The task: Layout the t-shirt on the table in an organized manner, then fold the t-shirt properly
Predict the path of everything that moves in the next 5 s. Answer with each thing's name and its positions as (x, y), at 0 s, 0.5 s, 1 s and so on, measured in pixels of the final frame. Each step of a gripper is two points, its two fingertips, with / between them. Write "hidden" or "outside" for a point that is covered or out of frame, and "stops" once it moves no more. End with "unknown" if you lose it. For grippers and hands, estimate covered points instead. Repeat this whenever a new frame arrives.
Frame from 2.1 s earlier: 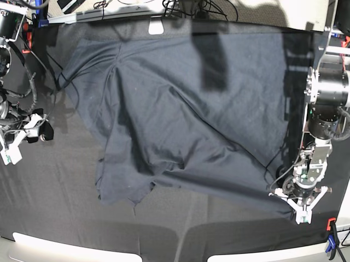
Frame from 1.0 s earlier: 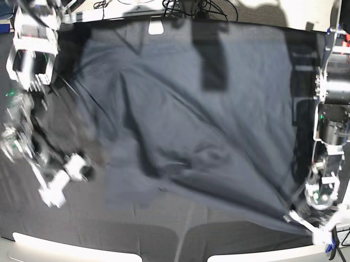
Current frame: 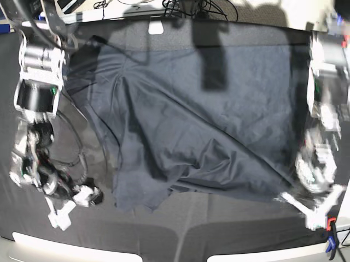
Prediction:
robot's left gripper: (309, 216)/(296, 217) (293, 177)/(278, 176) (291, 145)/(276, 143) (291, 146)/(276, 145) stops
robot's right gripper: (98, 201)/(85, 201) (111, 209)/(98, 209) (121, 209)/(107, 210) (118, 203)/(104, 202) (120, 192)/(120, 192) (161, 199)/(160, 199) (190, 143)/(189, 144) (216, 145)/(211, 150) (159, 212)/(146, 217) (131, 180)/(118, 182) (139, 175)/(126, 174)

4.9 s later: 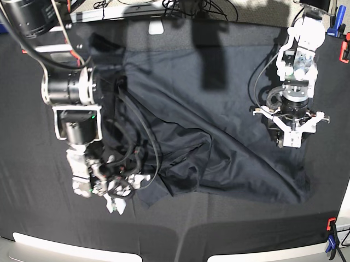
dark navy t-shirt: (202, 120) (202, 120) (201, 122) (180, 135) (180, 135) (179, 135) (176, 134) (169, 131) (157, 125) (147, 121) (147, 121)
robot's left gripper: (291, 148)/(276, 147) (291, 148)/(276, 147) (291, 148)/(276, 147) (291, 146)/(277, 145) (291, 146)/(277, 145) (291, 146)/(276, 144) (291, 146)/(276, 144) (291, 146)/(276, 144) (291, 146)/(276, 144) (260, 126)/(247, 120) (265, 110)/(252, 104)
robot's right gripper: (139, 175)/(126, 175) (135, 172)/(124, 172) (131, 197)/(130, 197) (81, 223)/(72, 224) (102, 219)/(87, 221) (120, 164)/(107, 169) (118, 164)/(117, 164) (89, 136)/(88, 136) (51, 117)/(50, 117) (61, 130)/(52, 129) (60, 136)/(51, 135)

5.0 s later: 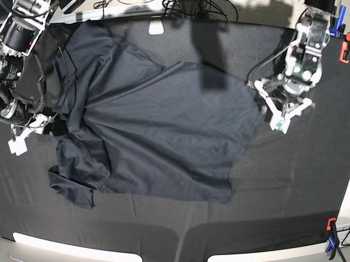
dark navy t-shirt: (147, 121) (147, 121) (174, 110) (200, 99) (200, 99) (200, 99) (200, 99) (201, 106) (203, 113) (205, 120) (216, 125)
robot's left gripper: (265, 110)/(252, 104) (249, 95)/(249, 95) (308, 86)/(307, 86) (329, 65)/(328, 65) (328, 115)/(313, 113) (276, 178)/(263, 174) (259, 192)/(246, 191) (256, 185)/(244, 183) (228, 187)/(227, 187) (277, 232)/(277, 232) (303, 236)/(302, 236)
robot's right gripper: (60, 136)/(51, 135) (54, 166)/(45, 165) (85, 164)/(75, 166) (99, 163)/(89, 167) (99, 163)/(89, 167) (102, 161)/(92, 164) (125, 155)/(115, 159) (124, 152)/(113, 156) (124, 152)/(113, 156) (124, 152)/(113, 156) (127, 152)/(117, 156)

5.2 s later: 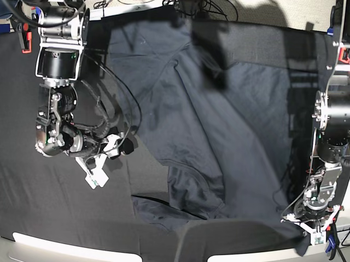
robot's left gripper: (307, 235)/(297, 236) (314, 234)/(305, 235) (313, 232)/(304, 232) (299, 228)/(290, 227) (324, 225)/(315, 226) (313, 203)/(304, 203) (320, 187)/(310, 188) (320, 168)/(310, 169) stops
robot's right gripper: (127, 152)/(117, 156) (127, 152)/(117, 156) (131, 152)/(120, 156) (133, 152)/(122, 156) (133, 152)/(122, 157) (170, 194)/(159, 201) (211, 201)/(199, 208) (197, 169)/(186, 174) (169, 161)/(158, 165) (163, 161)/(153, 166) (164, 158)/(154, 163)

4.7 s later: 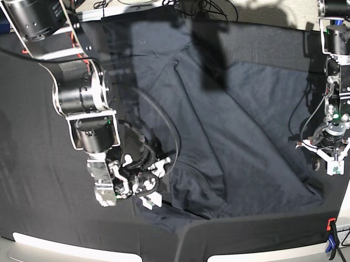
dark navy t-shirt: (222, 125) (222, 125) (220, 125) (210, 126) (201, 127) (195, 128) stops
robot's right gripper: (162, 163)/(151, 168) (166, 158)/(161, 159) (135, 147)/(134, 147) (94, 134)/(93, 135) (73, 119)/(73, 119) (66, 128)/(63, 128) (80, 172)/(76, 172) (106, 199)/(91, 202) (126, 180)/(111, 181) (151, 175)/(136, 176) (131, 185)/(117, 186)

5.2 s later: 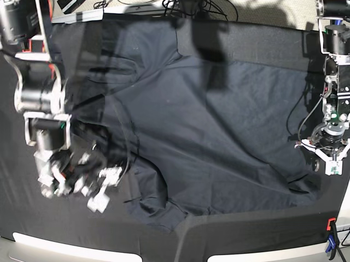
dark navy t-shirt: (195, 128) (195, 128) (195, 128) (186, 129) (178, 130) (170, 131) (167, 131) stops
robot's left gripper: (320, 170)/(310, 170) (320, 170)/(310, 170) (320, 170)/(310, 170) (320, 170)/(310, 170) (319, 168)/(309, 168) (319, 168)/(309, 167) (316, 169)/(306, 169) (297, 180)/(287, 180) (286, 193)/(277, 195) (277, 190)/(268, 193) (260, 193)/(259, 193)
robot's right gripper: (125, 168)/(111, 170) (140, 166)/(126, 168) (142, 171)/(128, 173) (136, 158)/(131, 159) (98, 167)/(96, 168) (68, 163)/(61, 164) (39, 156)/(29, 157) (58, 165)/(49, 164) (105, 160)/(97, 160) (123, 155)/(114, 156) (123, 155)/(115, 156)

